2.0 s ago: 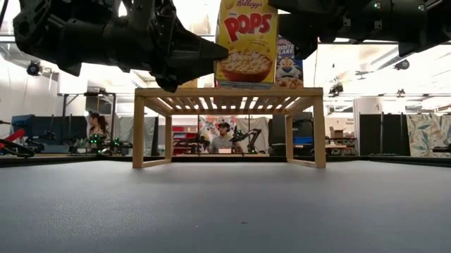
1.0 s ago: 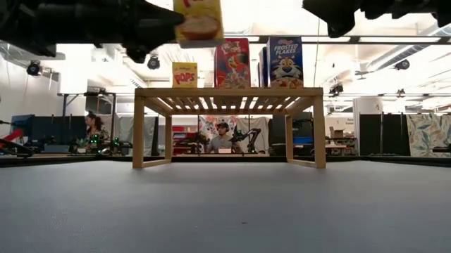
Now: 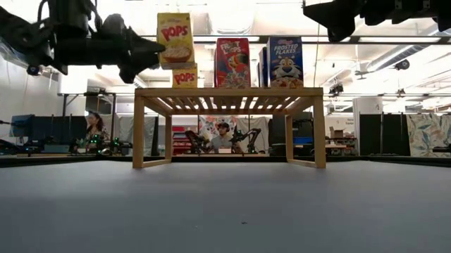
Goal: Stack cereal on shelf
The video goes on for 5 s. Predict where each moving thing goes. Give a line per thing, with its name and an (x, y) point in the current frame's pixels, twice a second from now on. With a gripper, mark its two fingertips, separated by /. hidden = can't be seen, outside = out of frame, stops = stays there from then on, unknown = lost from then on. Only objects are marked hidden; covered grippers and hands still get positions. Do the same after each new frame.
yellow Pops cereal box: (175, 41) (182, 45) (183, 57) (181, 67) (180, 72) stops
robot's left gripper: (165, 57)/(165, 49) (170, 64)/(168, 56) (173, 71)/(171, 64) (169, 84)/(168, 78) (169, 89)/(168, 82) (169, 88)/(167, 79) (162, 84)/(161, 73) (137, 64)/(133, 51) (117, 14)/outside outside outside
robot's right gripper: outside/(308, 14) outside/(309, 15) outside/(309, 16) outside/(309, 15) (323, 0)/(307, 19) (323, 0)/(307, 20) (323, 1)/(307, 20) outside/(307, 17) outside/(307, 7) outside outside

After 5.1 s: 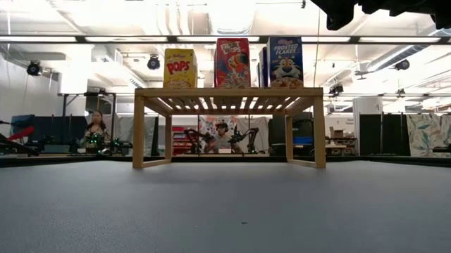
yellow Pops cereal box: hidden hidden hidden hidden hidden hidden hidden (144, 13) (156, 21) (164, 35) (168, 49)
robot's left gripper: outside outside outside outside outside outside outside outside (145, 7)/(144, 3) (159, 25)/(156, 22) (169, 33)/(167, 30)
robot's right gripper: outside outside outside outside outside outside/(308, 1) outside/(308, 1) outside/(308, 3) outside/(308, 3) outside/(308, 4) outside/(309, 7)

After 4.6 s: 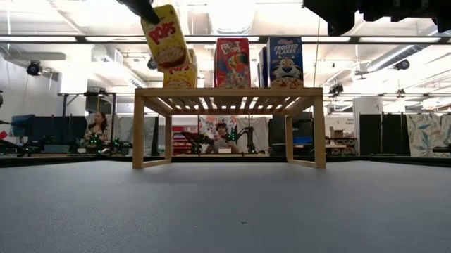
yellow Pops cereal box: (166, 38) (169, 52) (172, 59) (174, 63) stops
robot's left gripper: (160, 27)/(157, 24) (168, 39)/(165, 36) (167, 46)/(165, 42) (170, 56)/(168, 51) (160, 38)/(157, 32) outside (133, 1)/outside (125, 13)/(122, 8) (119, 23)/(115, 17) (115, 42)/(112, 40) (104, 40)/(104, 40)
robot's right gripper: outside/(308, 5) outside/(309, 7) outside/(309, 9) outside/(309, 9) outside/(309, 10) outside/(316, 8) outside outside (375, 18)/(366, 25) (371, 36)/(368, 38) (369, 55)/(369, 55)

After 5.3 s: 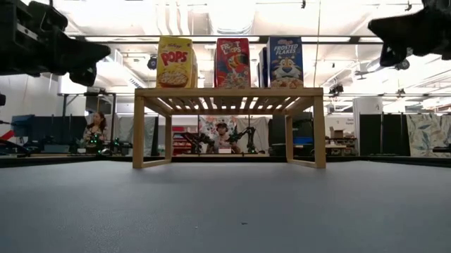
robot's left gripper: (109, 52)/(109, 52) (108, 61)/(108, 61) (107, 62)/(107, 62) (109, 73)/(109, 73) stops
robot's right gripper: (368, 38)/(368, 38) (369, 49)/(369, 49) (370, 59)/(370, 59) (369, 64)/(369, 64) stops

